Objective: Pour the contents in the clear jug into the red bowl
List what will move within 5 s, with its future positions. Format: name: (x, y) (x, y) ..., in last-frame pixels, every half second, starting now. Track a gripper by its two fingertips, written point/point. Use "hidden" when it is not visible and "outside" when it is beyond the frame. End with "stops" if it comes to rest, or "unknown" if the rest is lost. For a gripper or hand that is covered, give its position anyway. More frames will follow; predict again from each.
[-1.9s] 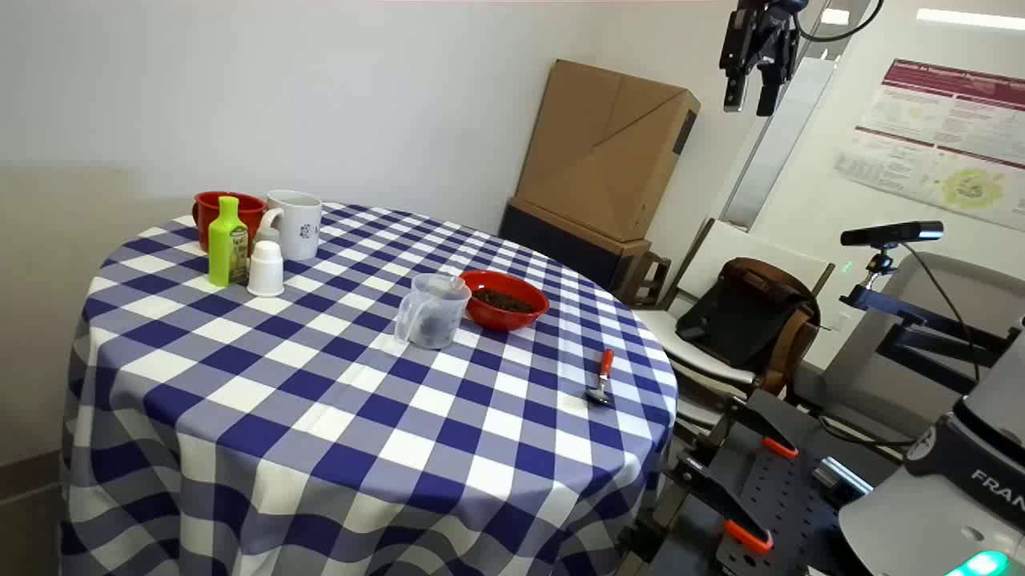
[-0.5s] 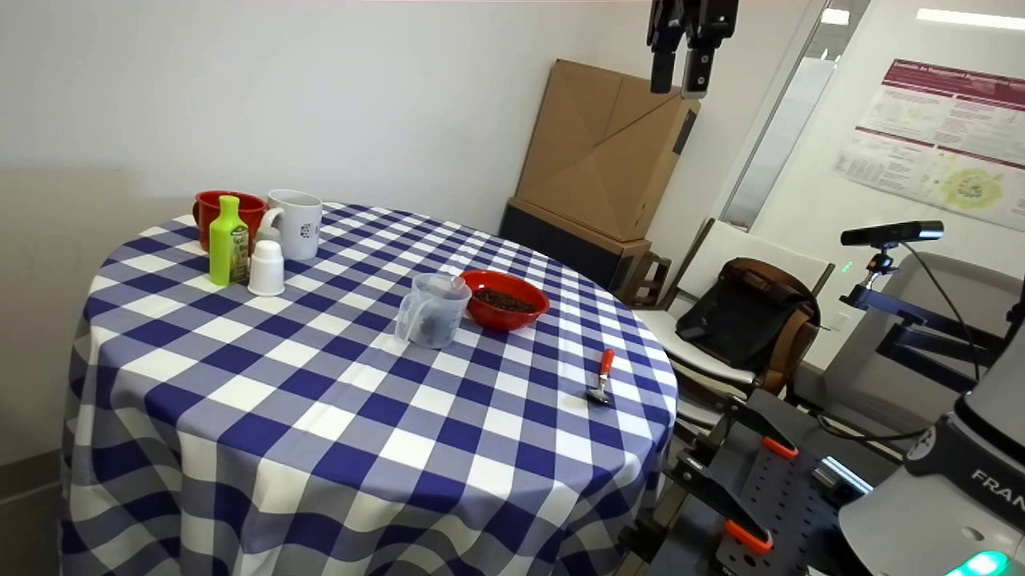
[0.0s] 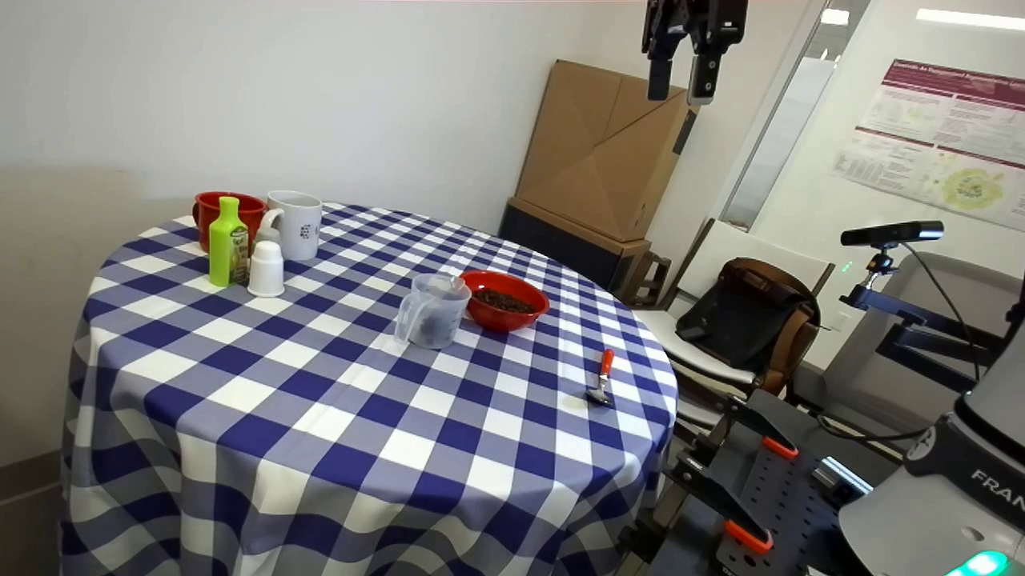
clear plastic jug: (432, 310) (432, 310) (432, 310) (432, 310) (432, 310) (432, 310) (432, 310) (431, 310) (430, 309) (429, 303) (440, 268)
gripper: (655, 99)/(693, 106) (592, 112)/(649, 121) (531, 162)/(598, 175) (487, 199)/(554, 205) (452, 219)/(513, 232) (434, 238)/(492, 256) (416, 262)/(472, 280) (393, 274)/(448, 293) (391, 292)/(429, 305) (400, 299)/(416, 304) (407, 247)/(423, 252)

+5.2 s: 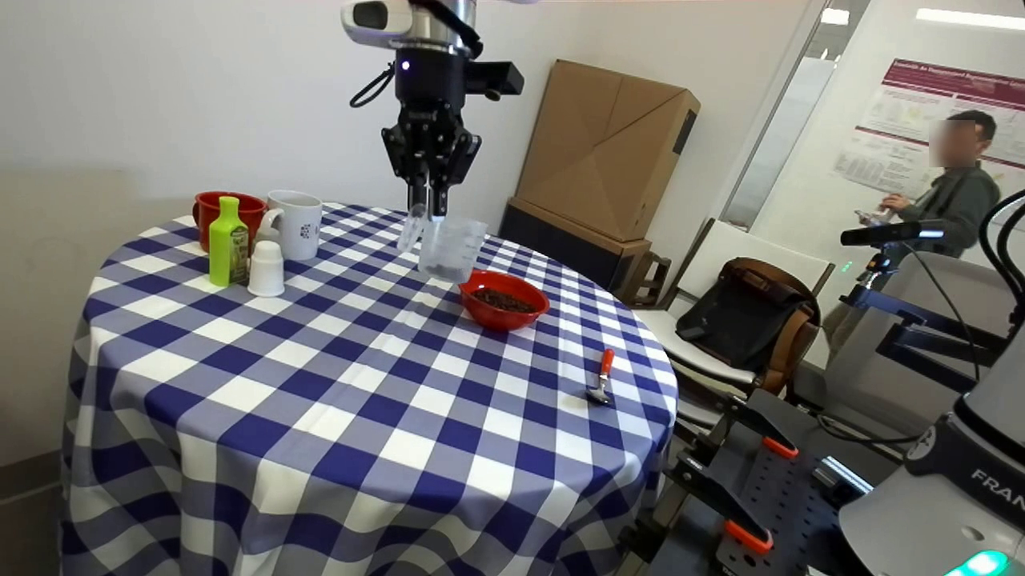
clear plastic jug: (448, 248) (487, 218) (506, 215) (520, 205) (521, 190) (512, 174) (509, 164) (514, 160) (508, 134) (513, 121) (518, 107)
gripper: (420, 217)/(435, 220) (467, 187)/(484, 188) (489, 183)/(507, 183) (516, 170)/(532, 171) (514, 154)/(529, 155) (505, 137)/(518, 137) (520, 126)/(532, 126) (522, 130)/(534, 130) (521, 111)/(534, 109) (522, 109)/(534, 106) (531, 93)/(545, 89)

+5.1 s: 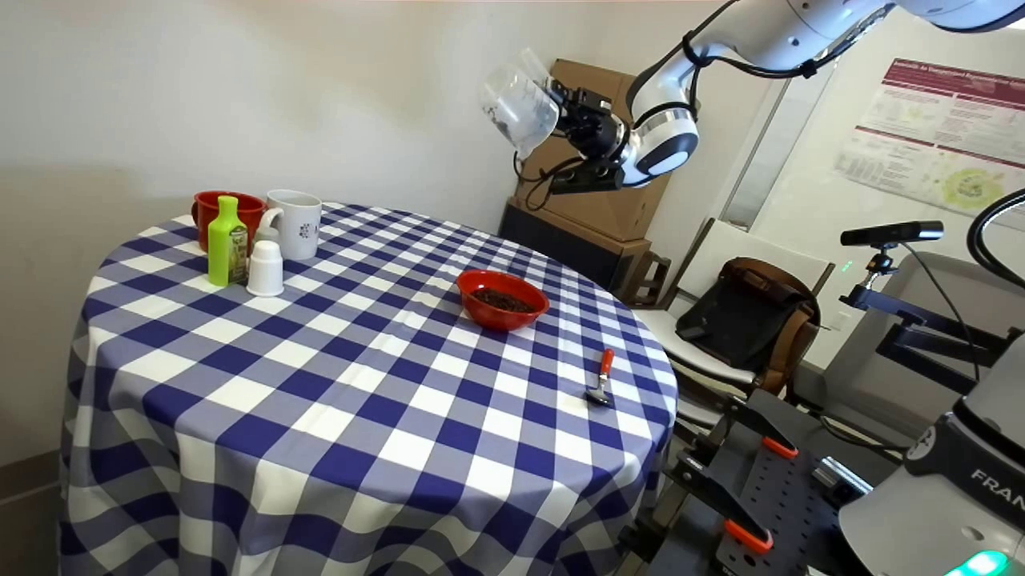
clear plastic jug: (519, 106) (529, 98) (524, 117) (492, 144) (454, 186) (435, 257) (436, 279) (412, 276) (410, 273) (421, 271) (429, 290)
gripper: (531, 93)/(546, 88) (538, 87)/(553, 82) (534, 99)/(548, 94) (499, 103)/(514, 99) (454, 139)/(472, 139) (426, 216)/(446, 221) (433, 248)/(453, 255) (405, 257)/(424, 266) (402, 257)/(420, 264) (425, 267)/(441, 270) (437, 287)/(454, 288)

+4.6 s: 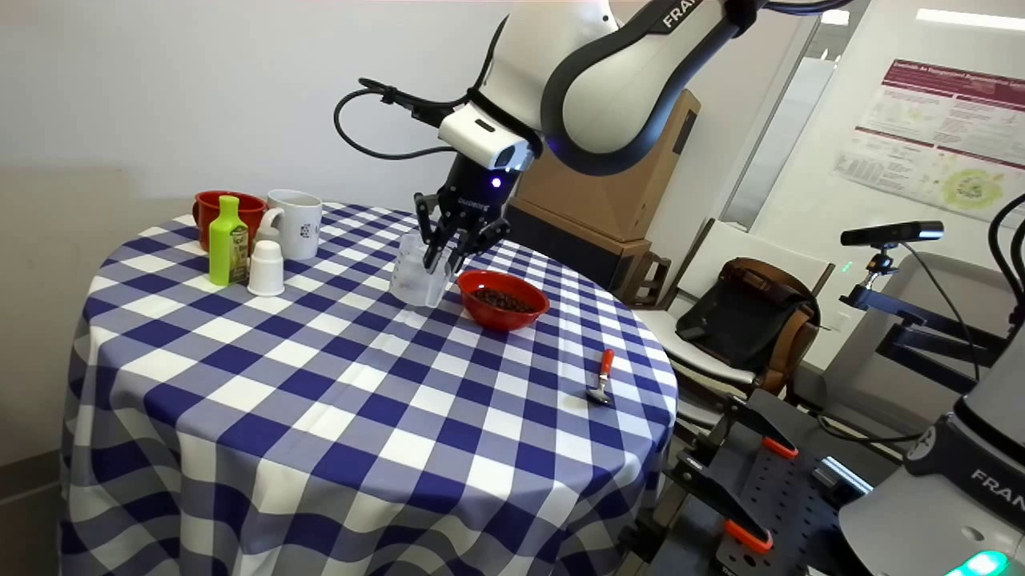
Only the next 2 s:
clear plastic jug: (423, 270) (431, 295) (435, 309) stops
gripper: (427, 269)/(444, 272) (439, 290)/(457, 292) (418, 287)/(467, 295) (407, 200)/(481, 229) (439, 59)/(491, 100)

